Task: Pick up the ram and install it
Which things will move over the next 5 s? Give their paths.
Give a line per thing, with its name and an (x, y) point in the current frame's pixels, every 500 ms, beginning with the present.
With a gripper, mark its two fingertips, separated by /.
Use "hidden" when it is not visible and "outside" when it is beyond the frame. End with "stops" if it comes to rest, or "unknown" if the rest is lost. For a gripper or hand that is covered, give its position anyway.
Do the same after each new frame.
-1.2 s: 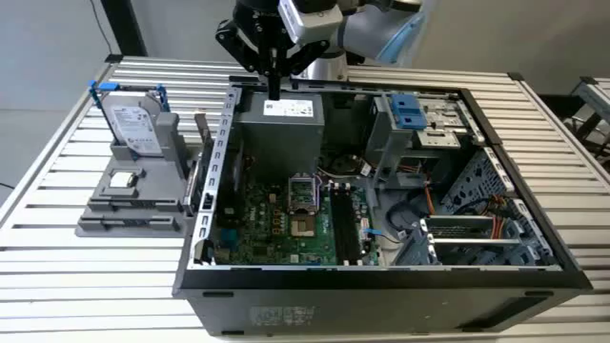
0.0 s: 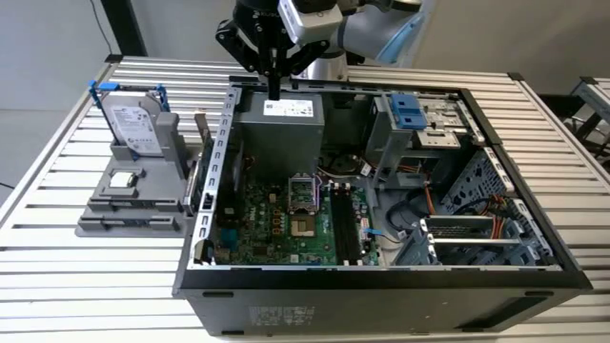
gripper: (276, 96)/(276, 96) (272, 96)/(272, 96) (260, 96)/(260, 96) (250, 95)/(250, 95) (239, 95)/(239, 95) (227, 95)/(227, 95) (215, 94)/(215, 94) (206, 94)/(206, 94) (195, 93)/(195, 93) (183, 93)/(183, 93) (171, 93)/(171, 93)

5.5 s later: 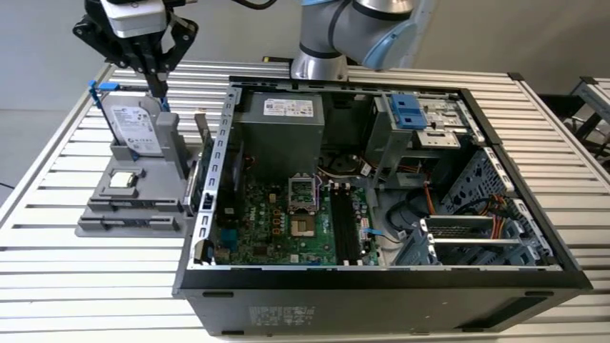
gripper: (160, 92)/(160, 92) (148, 92)/(148, 92) (135, 91)/(135, 91) (122, 91)/(122, 91) (110, 91)/(110, 91) (103, 90)/(103, 90) (101, 90)/(101, 90) (101, 91)/(101, 91) (98, 95)/(98, 95) (93, 101)/(93, 101) (87, 109)/(87, 109)

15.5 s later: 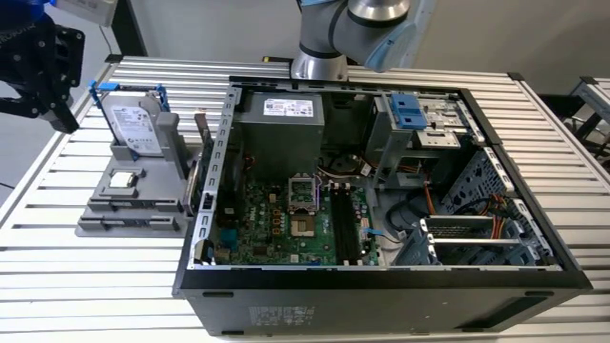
gripper: (68, 127)/(68, 127) (71, 127)/(71, 127) (74, 127)/(74, 127) (73, 126)/(73, 126) (73, 126)/(73, 126) (72, 126)/(72, 126) (72, 126)/(72, 126) (71, 126)/(71, 126) (75, 93)/(55, 146) stops

